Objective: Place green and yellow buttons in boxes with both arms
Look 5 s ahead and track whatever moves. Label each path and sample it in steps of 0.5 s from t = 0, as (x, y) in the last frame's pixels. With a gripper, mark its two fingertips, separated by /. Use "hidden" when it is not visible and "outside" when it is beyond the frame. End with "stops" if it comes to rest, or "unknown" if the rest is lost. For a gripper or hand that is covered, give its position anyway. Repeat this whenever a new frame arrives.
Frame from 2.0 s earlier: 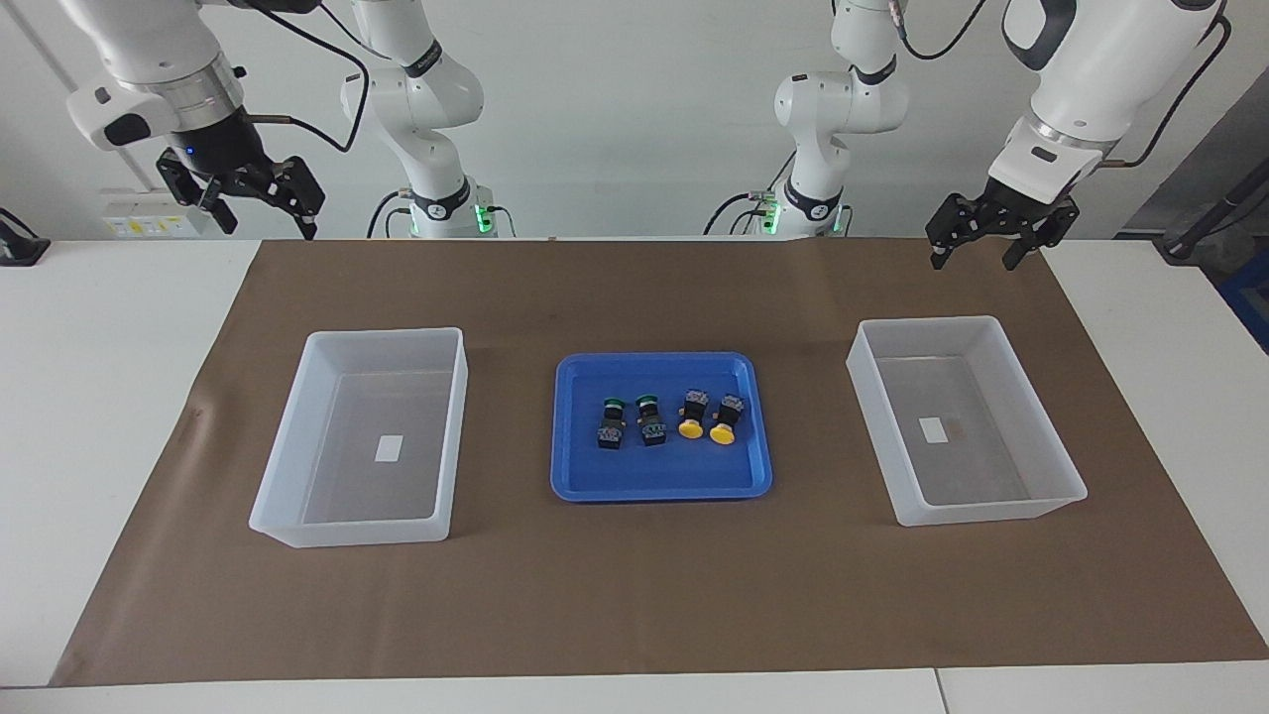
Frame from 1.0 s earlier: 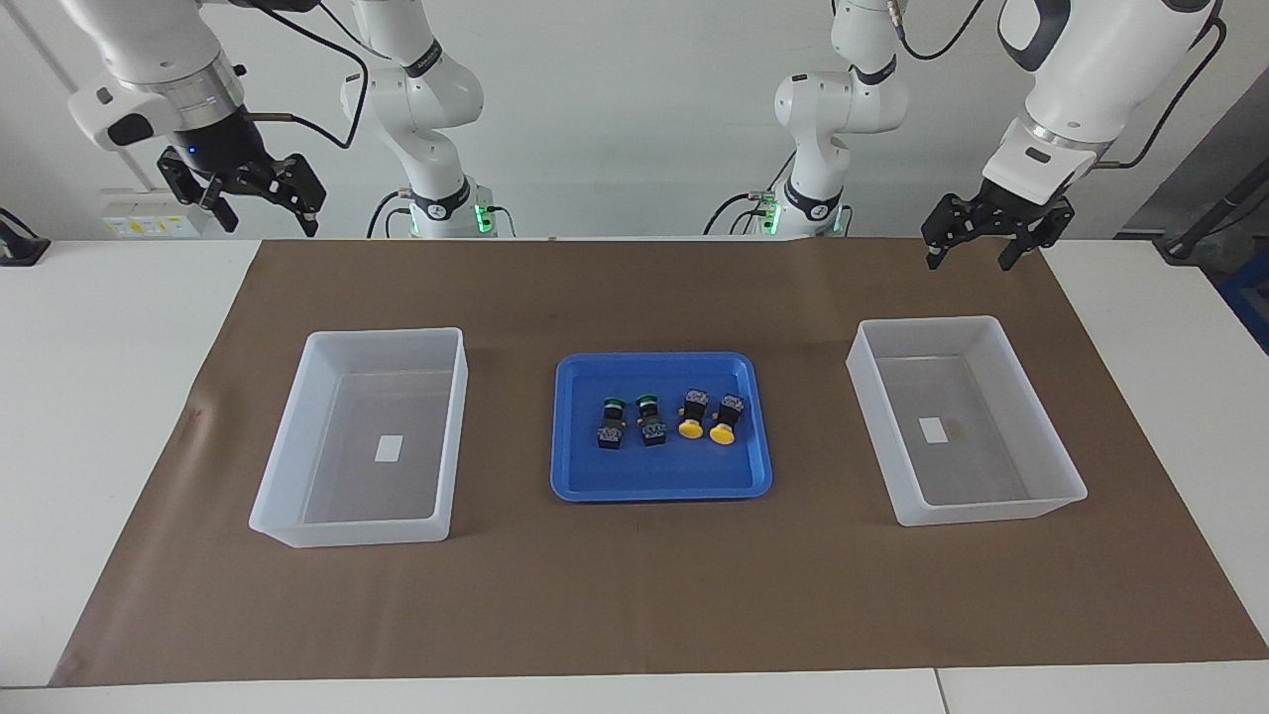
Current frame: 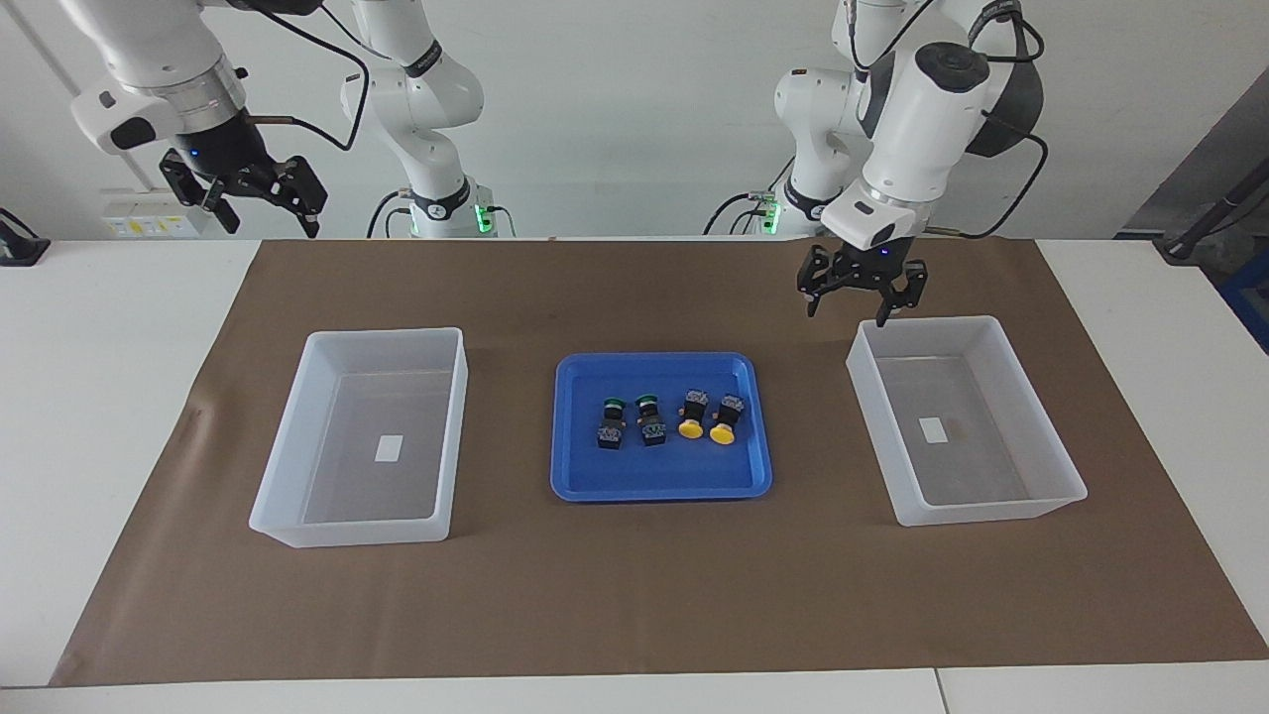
yellow push button: (692, 415) (692, 415) (692, 415) (692, 415) (692, 415) (690, 415) (714, 411) (817, 403) (919, 425) (962, 440) (964, 460)
robot's left gripper: (805, 318)/(867, 326) (728, 358)/(786, 366) (710, 369)/(767, 376) (676, 398)/(727, 404) (666, 403)/(703, 407) (677, 410)/(702, 413) (705, 402)/(729, 403) (794, 398)/(819, 396) (908, 417)/(932, 413) (942, 439)/(967, 436) (953, 473)/(978, 471)
robot's right gripper: (236, 227)/(310, 232) (238, 230)/(312, 234) (238, 230)/(312, 235) (238, 230)/(312, 235) (239, 230)/(313, 235) (239, 230)/(313, 235) (240, 231)/(314, 236) (350, 293)/(421, 295) (494, 394)/(556, 396) (561, 427)/(618, 425) (576, 431)/(630, 428)

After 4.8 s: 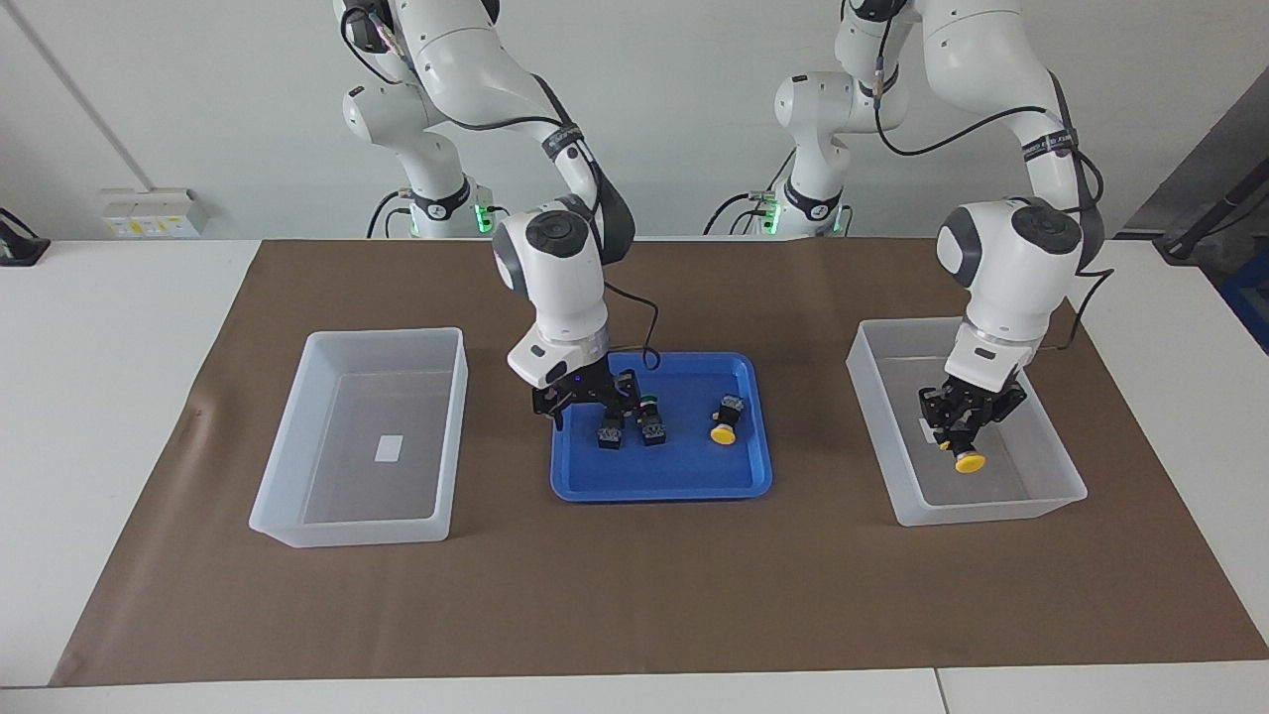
yellow push button: (964, 448) (966, 484) (954, 484) stops
green push button: (611, 422) (609, 422) (601, 419) (480, 386) (364, 440) (367, 459) (371, 470) stops
robot's left gripper: (955, 462)/(980, 460) (947, 485)/(972, 483) (941, 489)/(994, 484) (933, 441)/(996, 439) (850, 415)/(913, 418) (746, 399)/(805, 407) (686, 408)/(739, 416) (687, 410)/(739, 418) (696, 413)/(749, 420) (697, 410)/(739, 415) (710, 409)/(733, 412)
robot's right gripper: (577, 428)/(631, 425) (581, 435)/(625, 432) (588, 431)/(612, 430) (459, 395)/(487, 393) (350, 455)/(380, 449) (355, 482)/(383, 475) (344, 480)/(395, 467) (357, 438)/(423, 427) (472, 422)/(534, 416) (510, 431)/(570, 425) (550, 424)/(607, 416)

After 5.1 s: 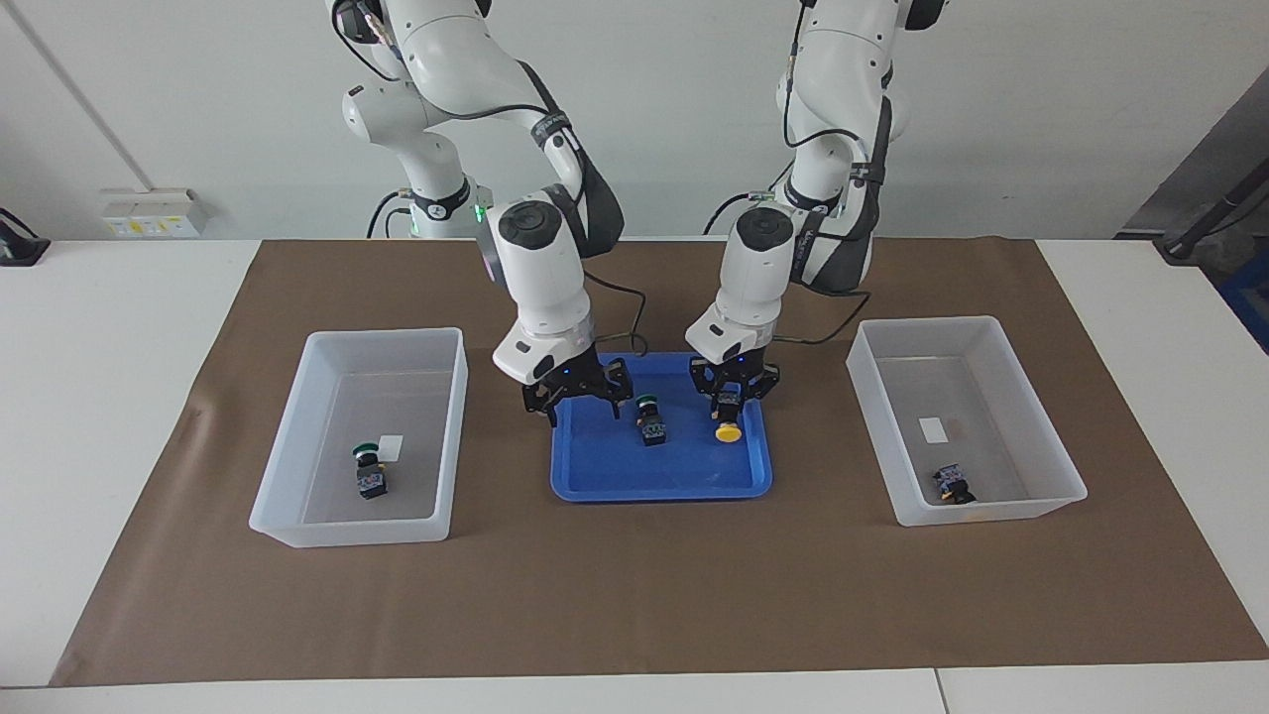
yellow push button: (728, 416) (834, 413) (959, 428) (993, 458) (1008, 480) (998, 482) (993, 482) (984, 482) stops
green push button: (650, 420) (650, 420) (650, 420) (623, 416) (537, 401) (401, 389) (384, 393) (391, 409) stops
robot's left gripper: (713, 409)/(736, 411) (811, 403)/(836, 403) (930, 420)/(954, 415) (975, 449)/(998, 443) (983, 474)/(1008, 470) (976, 475)/(1001, 473) (974, 475)/(999, 473) (969, 475)/(1004, 472) (965, 474)/(1012, 470) (952, 447)/(1013, 445) (924, 384)/(989, 385)
robot's right gripper: (556, 423)/(613, 416) (617, 436)/(670, 427) (630, 430)/(680, 419) (637, 436)/(662, 431) (528, 408)/(557, 406) (379, 396)/(408, 391) (375, 403)/(401, 397) (379, 423)/(407, 417) (349, 421)/(409, 415) (295, 360)/(361, 359) (232, 278)/(304, 281)

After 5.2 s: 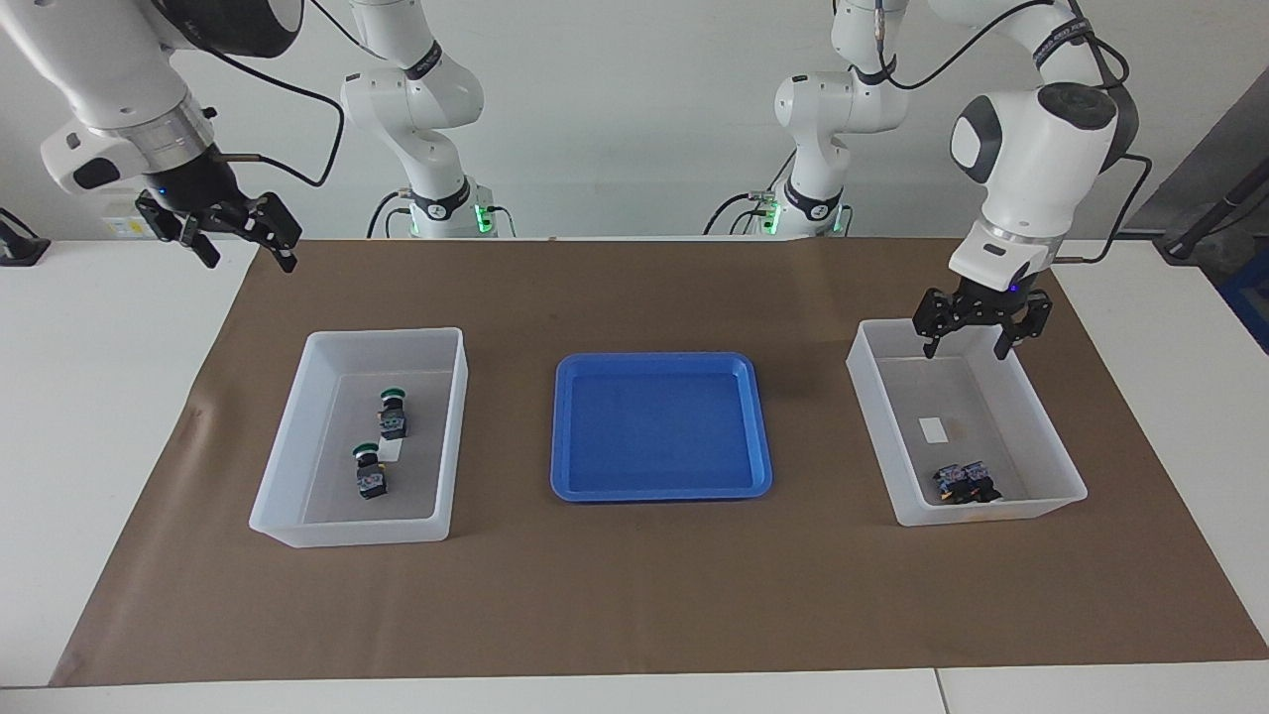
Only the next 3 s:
robot's left gripper: (933, 356)/(999, 357) (966, 291)/(1038, 291) (966, 276)/(1037, 278) (953, 252)/(1020, 253) (964, 254)/(1033, 253) stops
robot's right gripper: (216, 262)/(288, 267) (223, 236)/(297, 240) (228, 233)/(302, 238) (235, 230)/(309, 233) stops

